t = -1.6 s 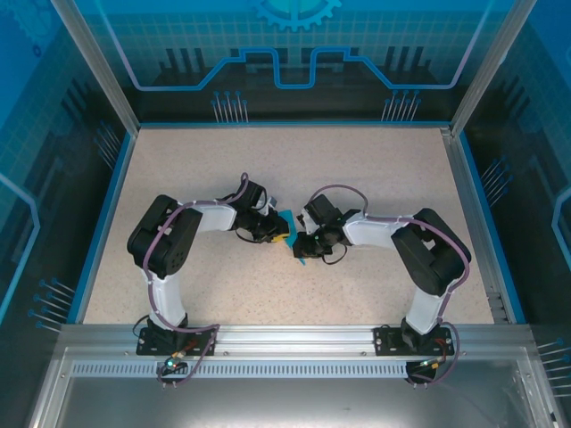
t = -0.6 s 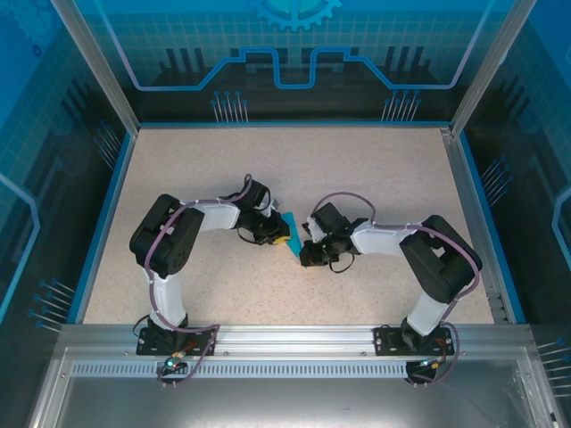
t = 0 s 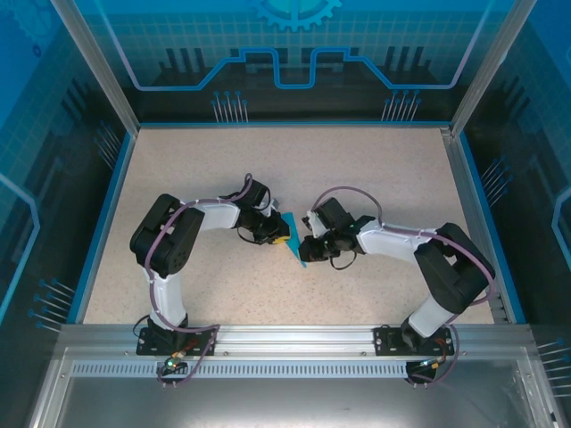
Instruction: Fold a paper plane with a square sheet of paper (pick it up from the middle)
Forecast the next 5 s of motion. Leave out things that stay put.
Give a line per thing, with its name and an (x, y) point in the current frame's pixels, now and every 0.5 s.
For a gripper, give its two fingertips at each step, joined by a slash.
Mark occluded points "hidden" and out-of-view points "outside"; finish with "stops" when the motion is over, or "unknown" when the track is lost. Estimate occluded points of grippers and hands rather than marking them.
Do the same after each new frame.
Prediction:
robot's left gripper: (286, 239)/(289, 238) (286, 239)/(289, 238) (286, 239)/(288, 238) (286, 239)/(288, 238) (286, 238)/(289, 237) (287, 234)/(291, 232) (285, 238)/(288, 237) (282, 230)/(286, 229) (275, 220)/(278, 219) (274, 220)/(277, 219) (287, 215)/(290, 215)
robot's right gripper: (301, 257)/(302, 256) (294, 255)/(295, 255) (308, 272)/(309, 271) (294, 244)/(295, 244) (294, 251)/(295, 251) stops

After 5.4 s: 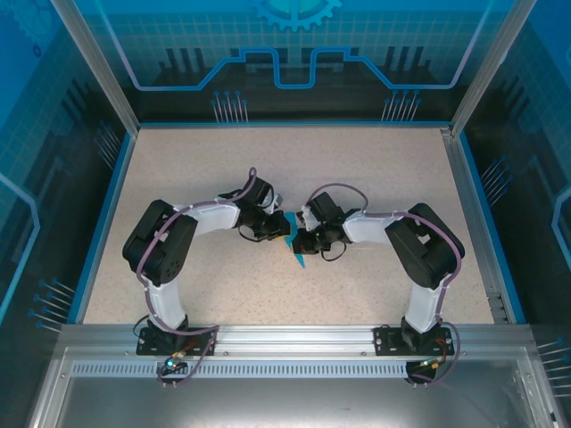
robot's left gripper: (287, 236)/(290, 235) (288, 239)/(290, 239) (280, 230)/(282, 229) (275, 222)/(276, 222) (271, 218)/(273, 218) (262, 209)/(264, 208) (264, 203)/(266, 203) (278, 223)/(280, 222) (281, 229)/(283, 229) stops
robot's right gripper: (296, 254)/(296, 254) (296, 254)/(296, 254) (296, 255)/(296, 255) (295, 254)/(295, 254) (294, 253)/(294, 253) (294, 253)/(294, 253) (294, 251)/(295, 251) (290, 249)/(291, 249) (290, 248)/(290, 248) (289, 245)/(290, 245) (296, 255)/(296, 255)

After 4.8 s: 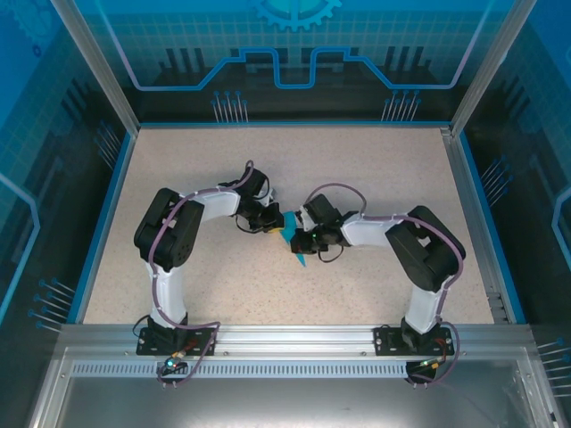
teal folded paper plane: (287, 230) (287, 230) (287, 230) (287, 230) (287, 230) (287, 230) (287, 230) (288, 231) (307, 217) (316, 224) (307, 231)
robot's left gripper: (281, 229)/(282, 228) (281, 230)/(282, 230) (281, 230)/(282, 230) (279, 222)/(286, 219) (276, 226)/(294, 223) (278, 229)/(296, 228) (277, 232)/(289, 231) (280, 236)/(283, 236) (295, 217)/(296, 217) (304, 223)/(304, 223) (295, 235)/(295, 235)
robot's right gripper: (293, 250)/(293, 250) (301, 260)/(301, 260) (308, 268)/(308, 268) (304, 253)/(316, 253) (321, 229)/(346, 236) (330, 234)/(357, 243) (333, 236)/(360, 245) (333, 237)/(360, 246) (328, 229)/(354, 239) (324, 223)/(344, 230) (306, 229)/(317, 232)

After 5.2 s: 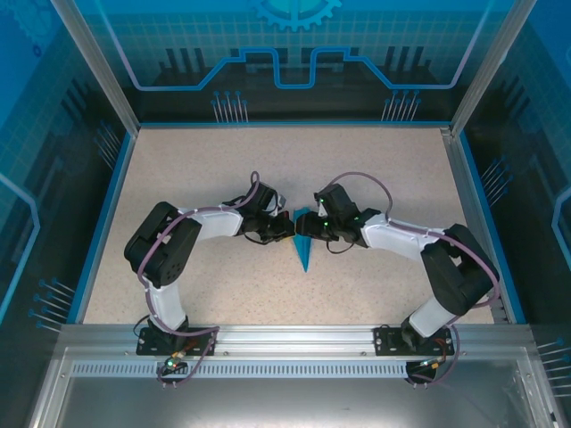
teal folded paper plane: (303, 234) (304, 235) (304, 235) (304, 236) (302, 237) (302, 237) (302, 237) (300, 232) (302, 206) stops
robot's left gripper: (294, 235)/(294, 235) (294, 235)/(294, 235) (294, 235)/(294, 235) (292, 236)/(294, 235) (273, 229)/(282, 225) (244, 233)/(266, 223) (239, 234)/(265, 222) (232, 232)/(259, 219) (224, 233)/(251, 220) (224, 233)/(251, 220) (219, 232)/(247, 219)
robot's right gripper: (298, 228)/(309, 230) (301, 233)/(314, 235) (300, 243)/(312, 245) (304, 243)/(311, 244) (302, 242)/(309, 243) (304, 242)/(308, 243) (302, 245)/(307, 245) (301, 236)/(302, 236) (305, 208)/(306, 208) (305, 212)/(307, 212) (299, 203)/(312, 203)

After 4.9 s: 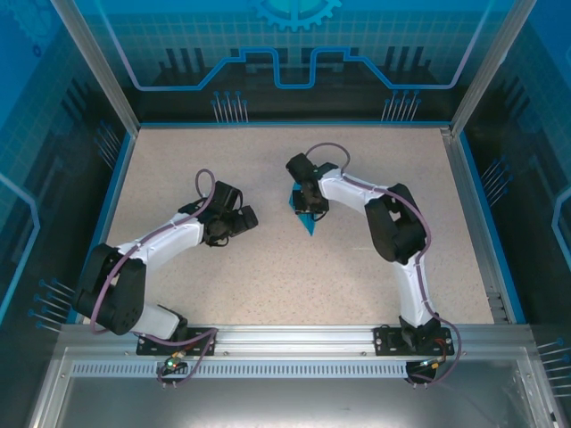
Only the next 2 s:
robot's left gripper: (221, 234)/(249, 221) (205, 205)/(234, 193) (168, 211)/(198, 200) (172, 208)/(201, 201) (182, 205)/(210, 202)
robot's right gripper: (302, 210)/(311, 210) (320, 169)/(352, 172) (390, 199)/(422, 206) (378, 198)/(409, 198) (369, 203)/(399, 199)

